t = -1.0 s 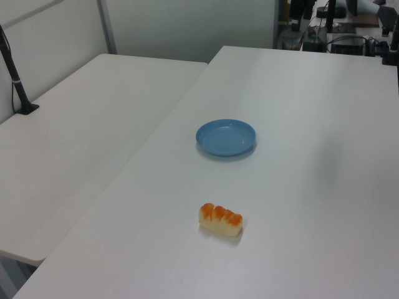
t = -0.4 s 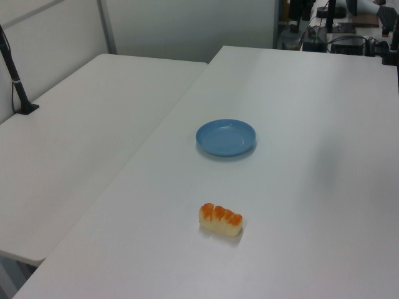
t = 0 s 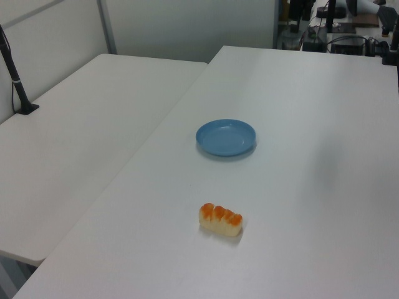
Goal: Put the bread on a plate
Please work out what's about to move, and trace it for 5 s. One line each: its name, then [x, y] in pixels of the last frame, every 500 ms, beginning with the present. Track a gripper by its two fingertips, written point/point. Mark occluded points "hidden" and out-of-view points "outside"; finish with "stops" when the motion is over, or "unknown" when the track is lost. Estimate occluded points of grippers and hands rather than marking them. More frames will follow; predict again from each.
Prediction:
gripper: [306, 20]/[295, 32] [305, 21]/[294, 33] [305, 21]/[294, 33] [304, 24]/[294, 36] [301, 41]/[294, 52] [271, 106]/[254, 115] [252, 151]/[233, 166] [238, 187]/[218, 206] [238, 205]/[218, 225] [240, 213]/[221, 235] [235, 220]/[226, 232]

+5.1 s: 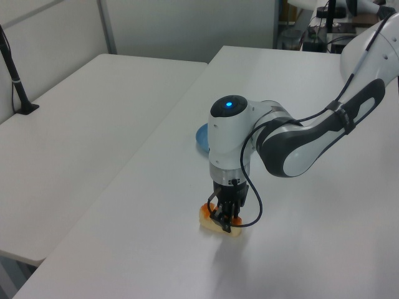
bread roll with orange top: [221, 220] [213, 183] [212, 134] [223, 107] [226, 113] [228, 126] [232, 133] stops
gripper: [234, 222]/[227, 230] [221, 191]/[216, 196] [220, 126]/[215, 129] [234, 106]/[231, 110] [237, 115]/[235, 119] [239, 124]/[236, 129] [240, 119]/[233, 133] [243, 95]/[234, 109] [285, 29]/[271, 44] [321, 5]/[308, 18] [305, 22]/[291, 35]

